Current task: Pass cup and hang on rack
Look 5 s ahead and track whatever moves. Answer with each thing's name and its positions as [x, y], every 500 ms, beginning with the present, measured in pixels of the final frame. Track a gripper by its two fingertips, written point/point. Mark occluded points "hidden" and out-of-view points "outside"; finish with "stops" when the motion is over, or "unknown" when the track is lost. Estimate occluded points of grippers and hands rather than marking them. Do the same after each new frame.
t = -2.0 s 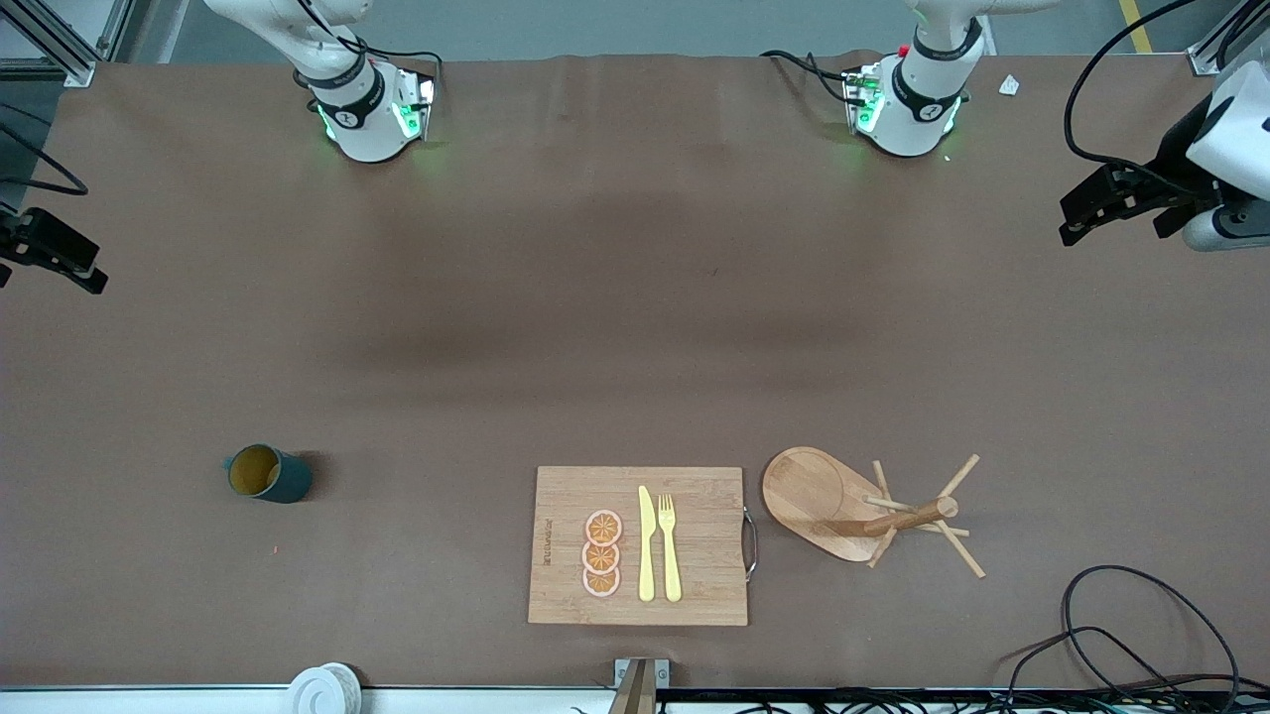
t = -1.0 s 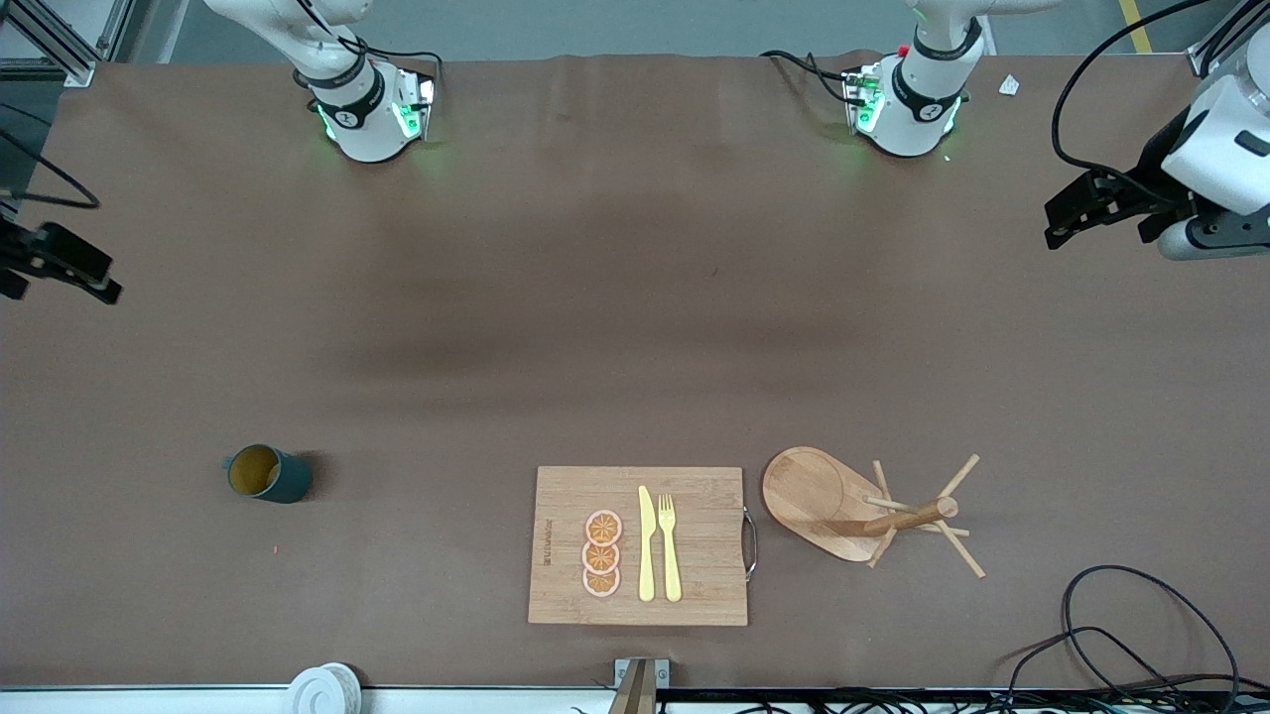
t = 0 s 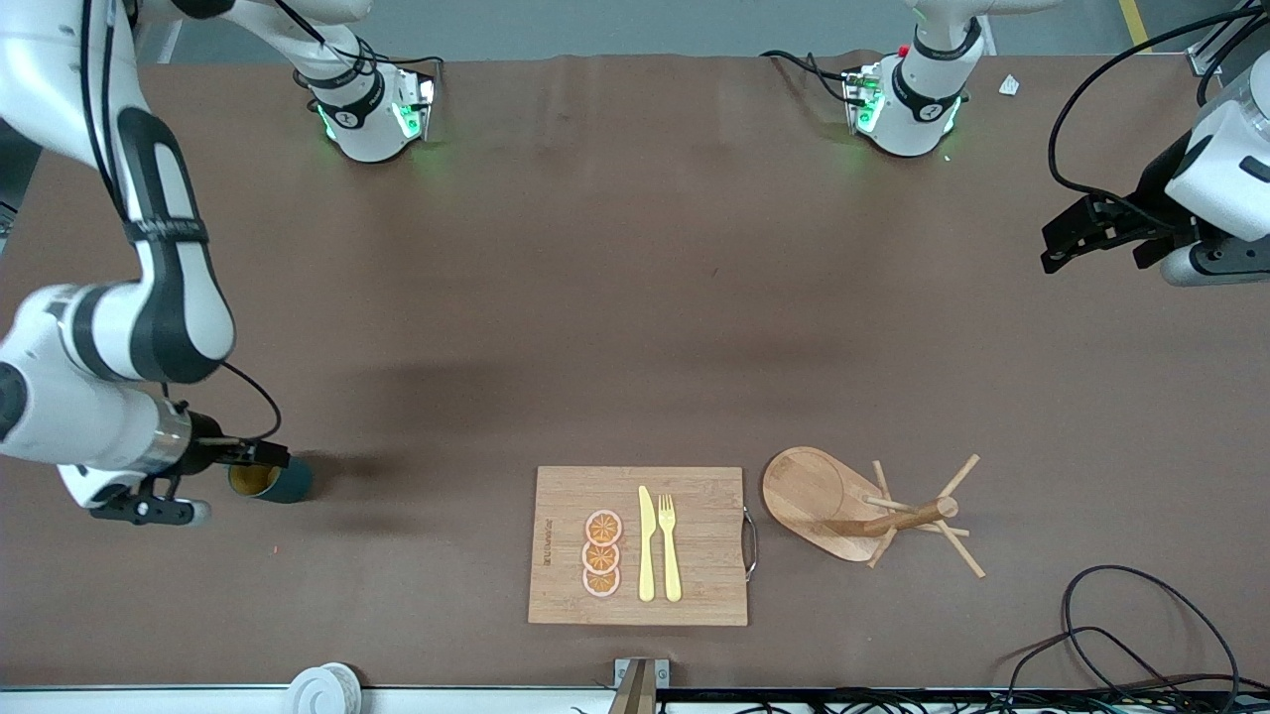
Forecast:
dark teal cup: [268, 474] [268, 474] [279, 476] [311, 482] [486, 429] [671, 363] [711, 350] [724, 345] stops
robot's left gripper: [1047, 267]/[1132, 262] [1048, 269]/[1133, 264] [1050, 272]/[1135, 267] [1057, 271]/[1143, 267] [1056, 271]/[1142, 267] [1059, 272]/[1145, 267] [1014, 285]/[1097, 284] [944, 293]/[1024, 299] [827, 292]/[902, 285] [727, 302]/[795, 284] [664, 329]/[717, 299]
robot's right gripper: [224, 456]/[282, 460] [250, 468]/[293, 473] [273, 470]/[281, 471] [320, 476]/[323, 476] [495, 420]/[497, 420] [685, 350]/[688, 350] [731, 331]/[734, 331] [703, 339]/[745, 345] [564, 397]/[624, 409] [328, 460]/[391, 478] [174, 435]/[243, 445]

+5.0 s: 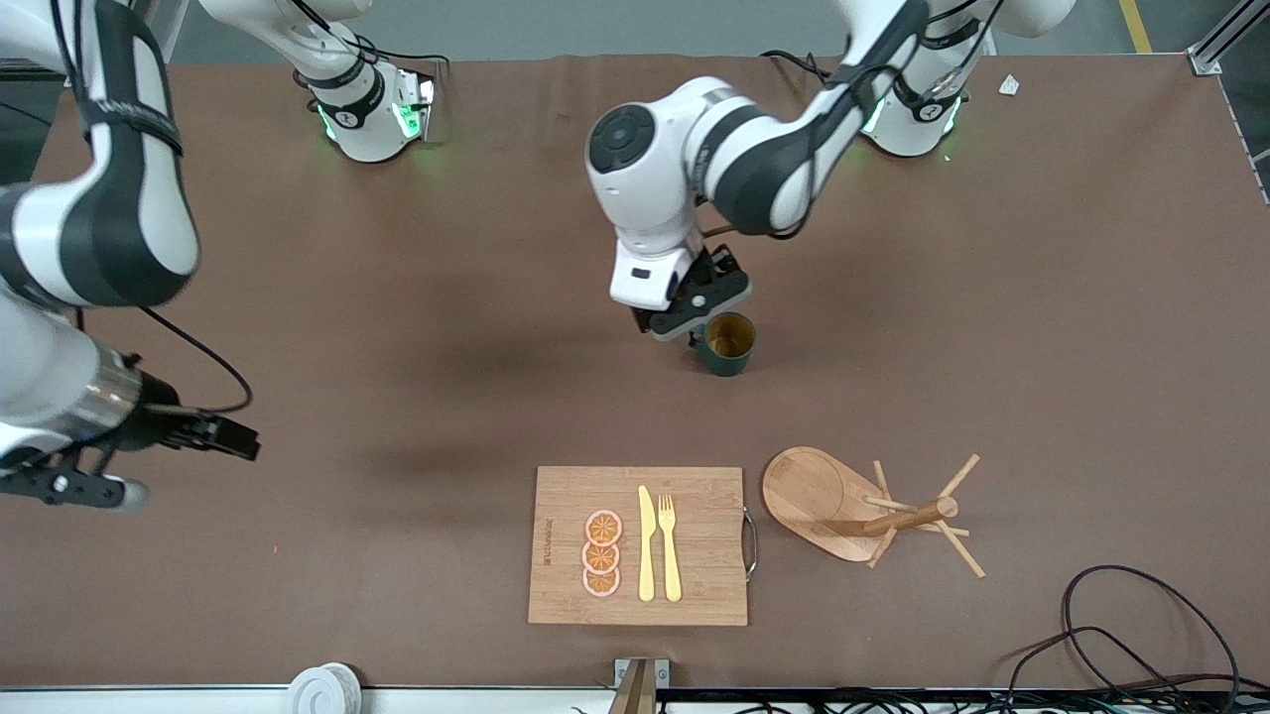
dark teal cup: [724, 345] [724, 345] [724, 345] [724, 345] [724, 345] [724, 345] [726, 345] [759, 356] [806, 379] [848, 408] [860, 440]
robot's left gripper: [668, 329]/[723, 300] [645, 324]/[687, 287] [664, 331]/[697, 289] [679, 337]/[703, 299] [696, 334]/[709, 310] [699, 331]/[705, 321] [696, 332]/[703, 321] [731, 334]/[740, 322] [797, 362]/[804, 348] [863, 388]/[865, 373] [888, 436]/[887, 419]
robot's right gripper: [182, 440]/[250, 451] [116, 375]/[190, 381] [116, 352]/[189, 357] [112, 353]/[187, 356] [39, 339]/[121, 345] [40, 339]/[122, 344] [33, 339]/[116, 344] [22, 320]/[105, 327] stops

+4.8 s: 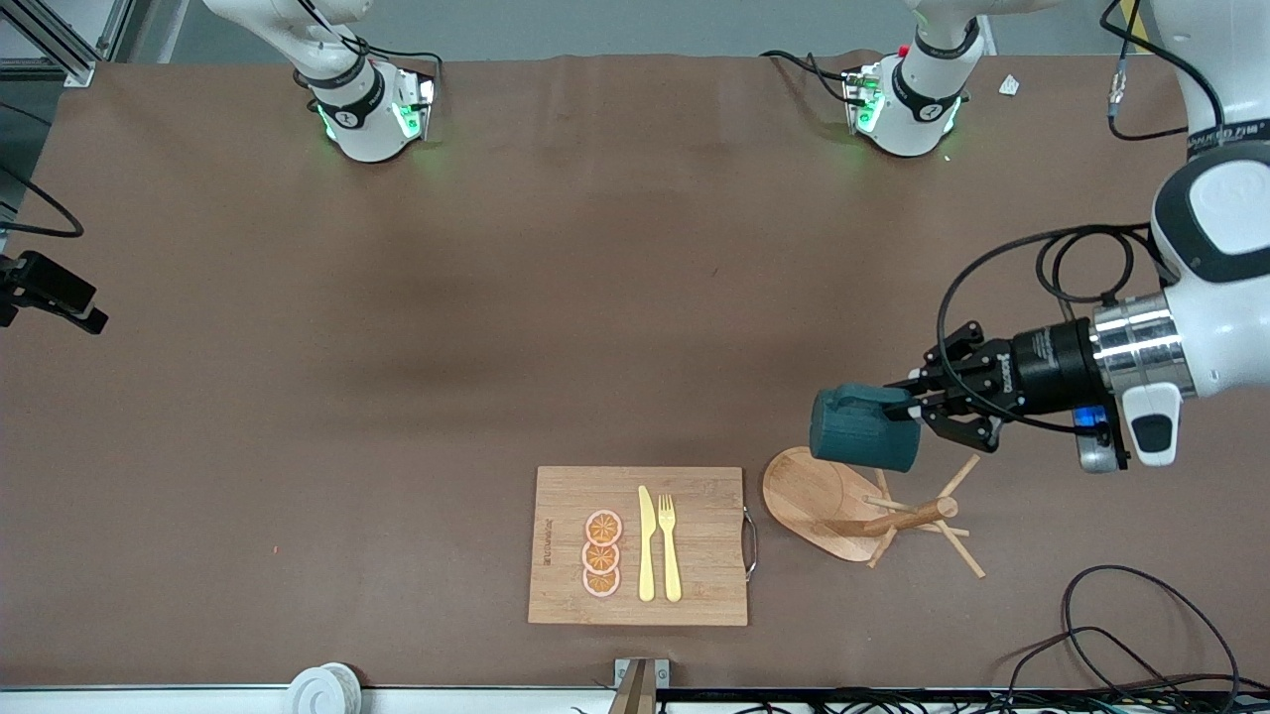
dark teal cup: [865, 426] [855, 456] [846, 483] [847, 501] [861, 511] stops
robot's left gripper: [884, 410]/[884, 394] [900, 460]/[897, 443] [872, 469]/[870, 453] [872, 494]/[869, 477] [889, 502]/[886, 486] [889, 498]/[887, 482] [892, 503]/[889, 480] [933, 532]/[918, 462] [932, 506]/[929, 438] [903, 463]/[937, 409] [971, 410]/[1029, 366]

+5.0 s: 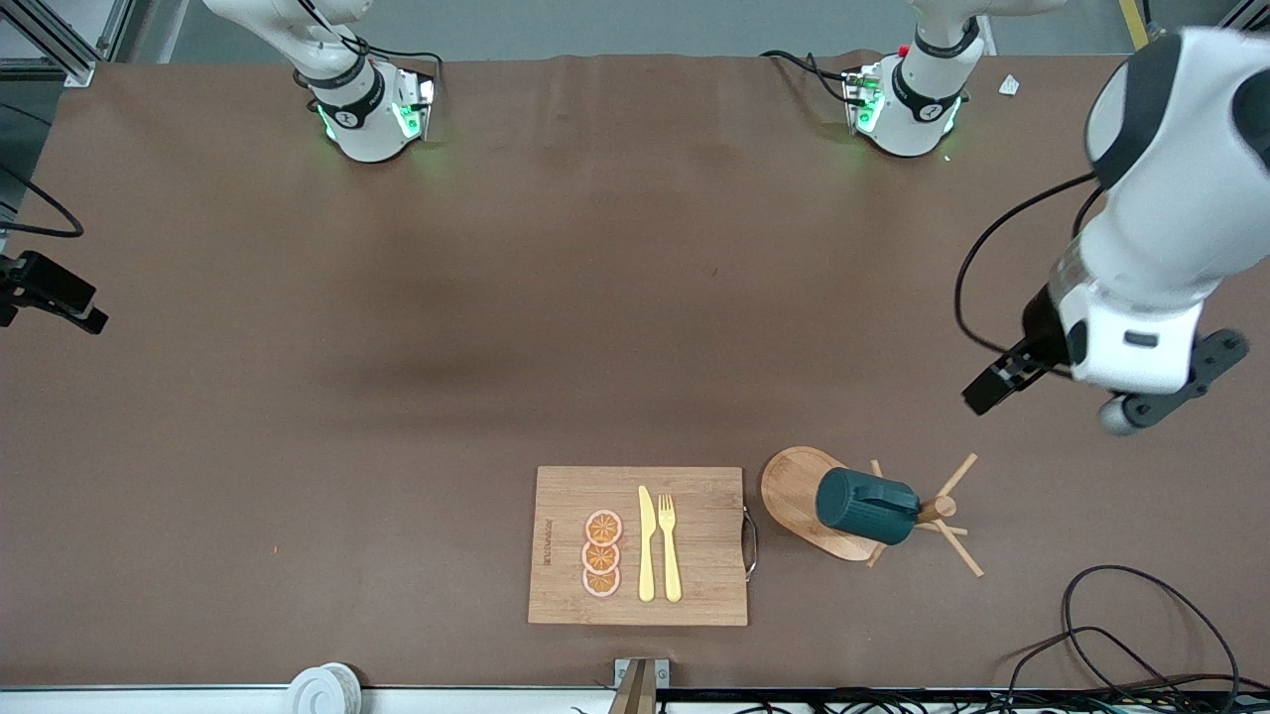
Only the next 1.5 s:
robot's left gripper: [977, 405]/[1036, 362] [1084, 311]/[1169, 282] [1087, 234]/[1176, 225] [1061, 201]/[1147, 198]

